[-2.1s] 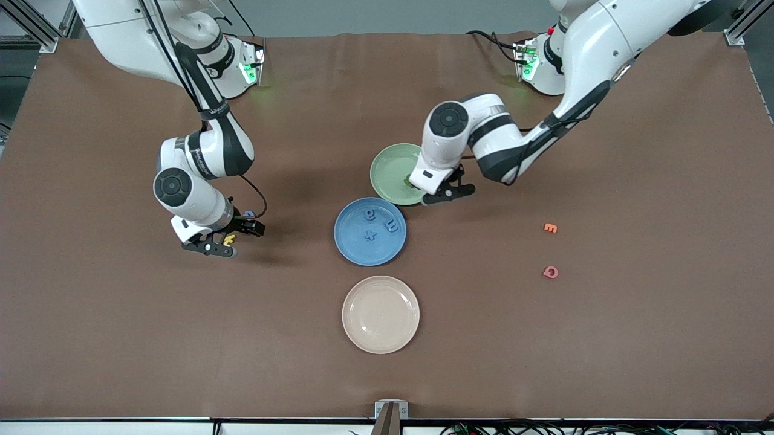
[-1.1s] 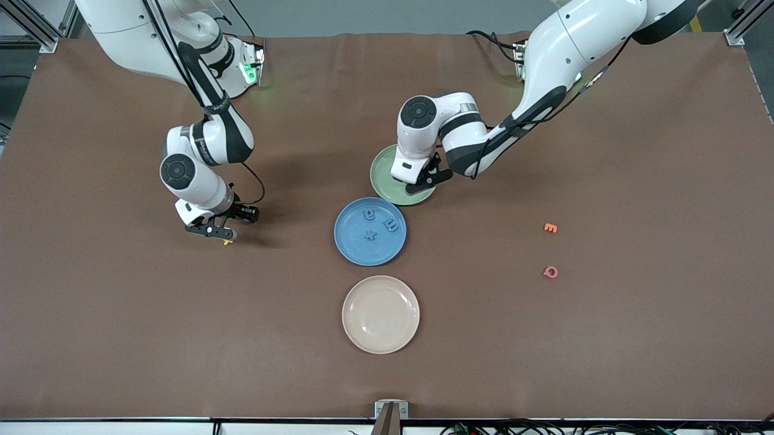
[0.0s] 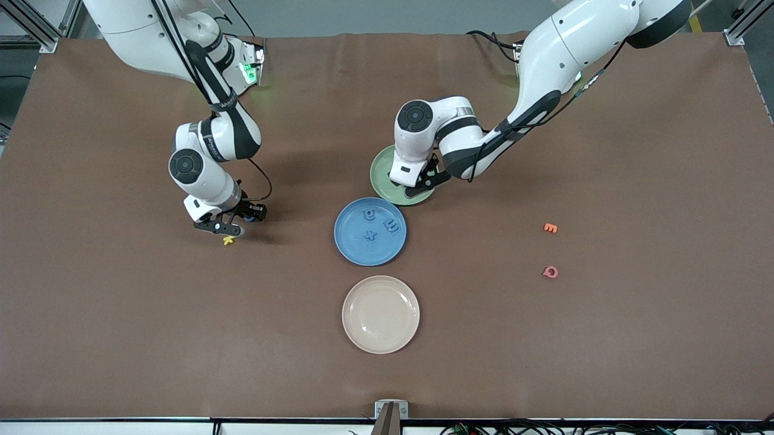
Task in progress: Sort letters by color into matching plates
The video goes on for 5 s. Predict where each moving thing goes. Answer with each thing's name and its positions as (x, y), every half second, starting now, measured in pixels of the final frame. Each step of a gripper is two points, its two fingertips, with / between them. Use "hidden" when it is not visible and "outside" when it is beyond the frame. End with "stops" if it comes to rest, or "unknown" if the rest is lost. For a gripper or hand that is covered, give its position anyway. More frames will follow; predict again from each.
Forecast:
robot's left gripper: (404, 184)/(419, 177) (398, 192)/(425, 178) (430, 222)/(459, 206) (476, 254)/(509, 238) (537, 270)/(574, 255) (593, 264)/(638, 253) (617, 240)/(664, 231) (646, 197)/(694, 187) (660, 165)/(709, 158) (648, 151)/(698, 146) (646, 146)/(697, 142)
robot's right gripper: (243, 215)/(260, 218) (243, 215)/(260, 218) (242, 215)/(260, 218) (244, 215)/(258, 218) (246, 216)/(256, 218) (246, 216)/(257, 217) (254, 216)/(265, 218) (293, 218)/(304, 221) (335, 233)/(345, 238) (344, 232)/(354, 237) (344, 226)/(354, 231)

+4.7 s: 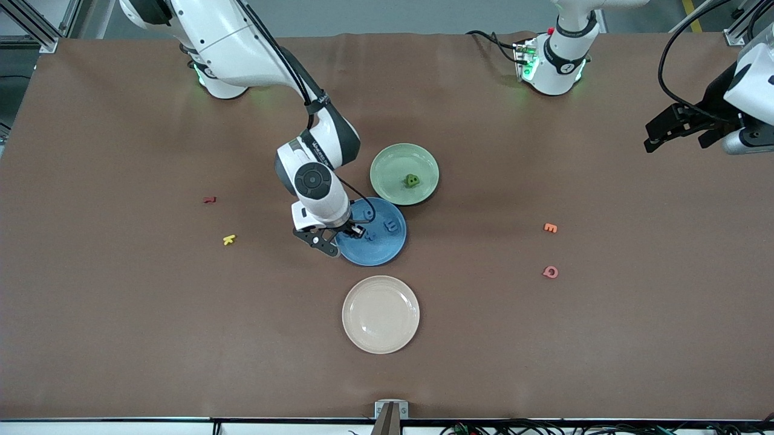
robot's left gripper: (648, 149)/(698, 145) (646, 144)/(697, 141) (657, 142)/(709, 138) (658, 144)/(709, 139) (658, 141)/(710, 136) (658, 139)/(710, 134) (657, 134)/(709, 128) (661, 133)/(713, 126) stops
robot's right gripper: (342, 229)/(352, 234) (344, 226)/(354, 231) (341, 221)/(360, 232) (335, 221)/(362, 236) (295, 231)/(326, 241) (213, 218)/(249, 223) (131, 190)/(172, 194) (73, 183)/(118, 188) (59, 184)/(106, 190) (62, 184)/(108, 189) (51, 164)/(97, 171)

